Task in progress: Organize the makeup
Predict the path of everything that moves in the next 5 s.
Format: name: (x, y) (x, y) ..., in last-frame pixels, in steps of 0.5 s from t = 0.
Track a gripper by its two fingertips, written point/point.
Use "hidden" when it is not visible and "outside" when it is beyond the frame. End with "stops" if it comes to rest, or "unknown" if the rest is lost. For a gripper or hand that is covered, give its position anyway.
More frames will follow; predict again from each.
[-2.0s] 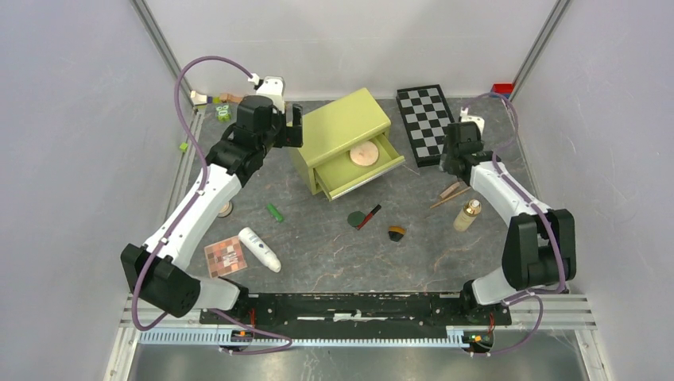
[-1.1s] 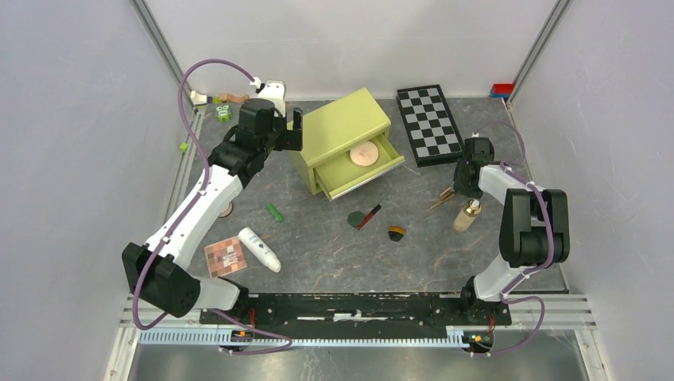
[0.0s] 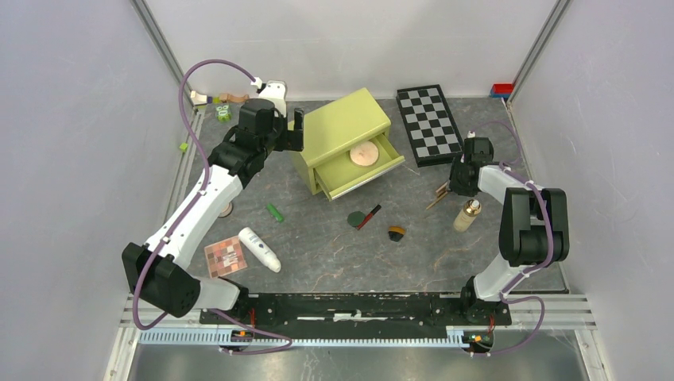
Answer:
thin wooden makeup pencil: (442, 196) (442, 196) (443, 196) (445, 196) (450, 194) (453, 168) (405, 156) (370, 162) (349, 168) (345, 168) hidden
beige concealer tube: (443, 187) (443, 187) (442, 186) (440, 184) (438, 183) (427, 175) (432, 178) hidden (435, 179) (430, 175) hidden
robot's right gripper: (451, 190)/(459, 192) (451, 188)/(459, 190) (448, 189)/(455, 191) (447, 190)/(453, 191) (451, 184)/(451, 184) (458, 159)/(458, 159) (411, 146)/(411, 146) (376, 156)/(376, 156) (357, 156)/(358, 157) (356, 151)/(360, 154) (371, 147)/(380, 149)

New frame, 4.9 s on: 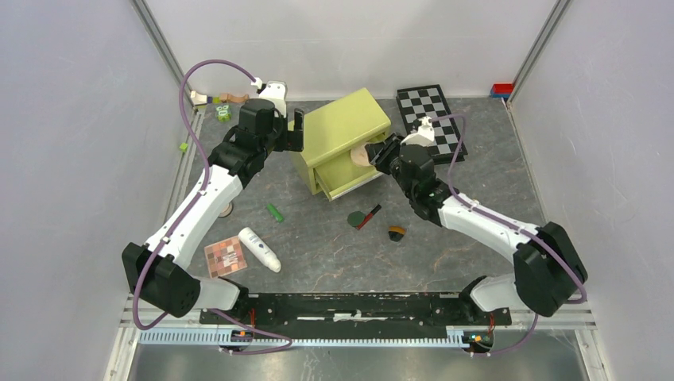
dark green round compact: (356, 219) (356, 219) (356, 219) (356, 219) (356, 219) (355, 220) (353, 222) (351, 223) (359, 214) (367, 204) (357, 193)
red lip gloss with black cap: (369, 217) (369, 217) (369, 217) (369, 217) (369, 217) (372, 220) (377, 224) (381, 228) stops
robot's right gripper: (368, 145)/(374, 148) (386, 166)/(397, 167) (375, 211)/(382, 211) (365, 214)/(372, 215) (361, 212)/(368, 212) (358, 211)/(365, 210) (357, 214)/(364, 213) (355, 220)/(360, 219) (359, 212)/(359, 212) (374, 199)/(374, 199) (369, 178)/(369, 178)

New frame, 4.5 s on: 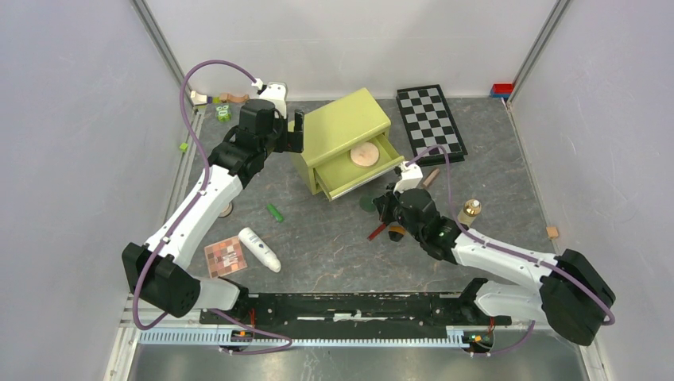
dark green round compact: (368, 203) (357, 192) (346, 180) (351, 177) stops
robot's left gripper: (269, 131)/(301, 135) (269, 131)/(301, 135) (269, 131)/(300, 135) (268, 131)/(300, 135) (250, 144)/(283, 140) (242, 188)/(272, 175) (226, 217)/(250, 197) (214, 231)/(235, 207) (219, 252)/(238, 227) (216, 198)/(238, 175) (224, 161)/(247, 144)
robot's right gripper: (375, 199)/(375, 199) (368, 176)/(368, 176) (344, 164)/(345, 164) (347, 163)/(358, 160) (384, 174)/(405, 170) (397, 193)/(420, 188) (396, 205)/(418, 198) (395, 207)/(417, 200) (394, 211)/(416, 203) (396, 209)/(418, 201) (402, 189)/(426, 182)

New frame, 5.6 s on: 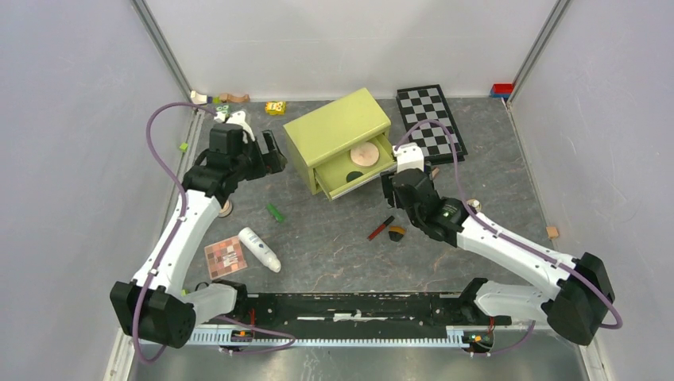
short brown and black kabuki brush: (396, 233) (396, 233) (396, 233) (396, 233) hidden hidden (371, 194) (356, 167) (343, 170) (334, 178) (333, 179)
robot's left gripper: (256, 167)/(284, 160) (258, 172)/(287, 166) (251, 154)/(281, 148) (244, 154)/(275, 149) (244, 154)/(275, 149) (244, 155)/(275, 149) (244, 155)/(275, 149) (244, 155)/(275, 150) (244, 156)/(275, 151) (246, 157)/(277, 152) (272, 124)/(303, 124)
robot's right gripper: (391, 188)/(415, 182) (390, 201)/(415, 198) (387, 226)/(414, 228) (389, 228)/(411, 231) (392, 230)/(405, 231) (390, 204)/(401, 203) (368, 194)/(377, 188) (353, 166)/(362, 161) (340, 166)/(355, 158) (362, 158)/(381, 152) (384, 192)/(403, 186)

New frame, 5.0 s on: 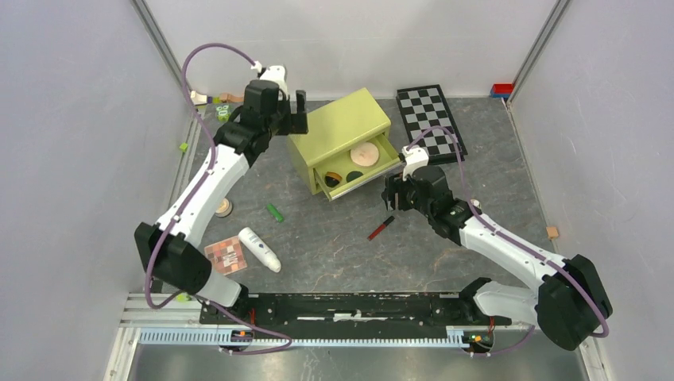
green drawer with green interior: (356, 163) (356, 163) (356, 163) (354, 160) (347, 149) (342, 143) stops
robot's left gripper: (274, 118)/(305, 119) (299, 94)/(326, 94) (299, 107)/(322, 106) (306, 114)/(328, 113) (304, 117)/(326, 118) (303, 122)/(326, 123) (298, 126)/(321, 126) stops
robot's right gripper: (383, 194)/(402, 188) (376, 206)/(393, 201) (372, 205)/(395, 208) (369, 188)/(390, 199) (354, 168)/(374, 180) (344, 162)/(363, 172) (354, 168)/(372, 177) (357, 165)/(366, 172) (356, 163)/(362, 171) (353, 160)/(358, 167) (351, 160)/(354, 166)

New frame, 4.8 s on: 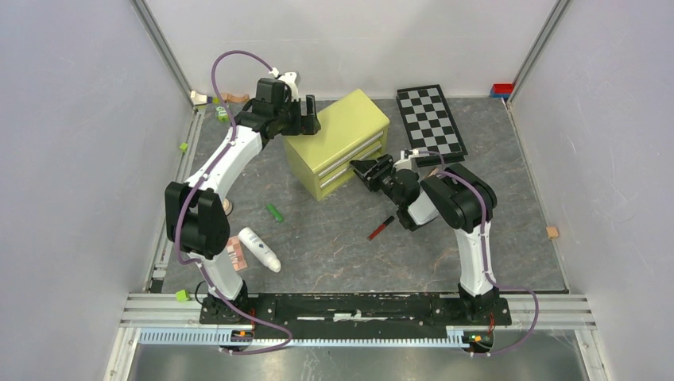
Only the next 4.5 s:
green drawer with black lining: (343, 159) (343, 159) (349, 165) (355, 174) (361, 181) stops
robot's right gripper: (352, 161)/(355, 168) (351, 160)/(352, 163) (360, 169)/(361, 171) (374, 184)/(376, 186) (379, 190)/(383, 194) (380, 188)/(390, 194) (386, 180)/(402, 183) (407, 174)/(429, 175) (422, 168)/(444, 171) (432, 158)/(462, 160)

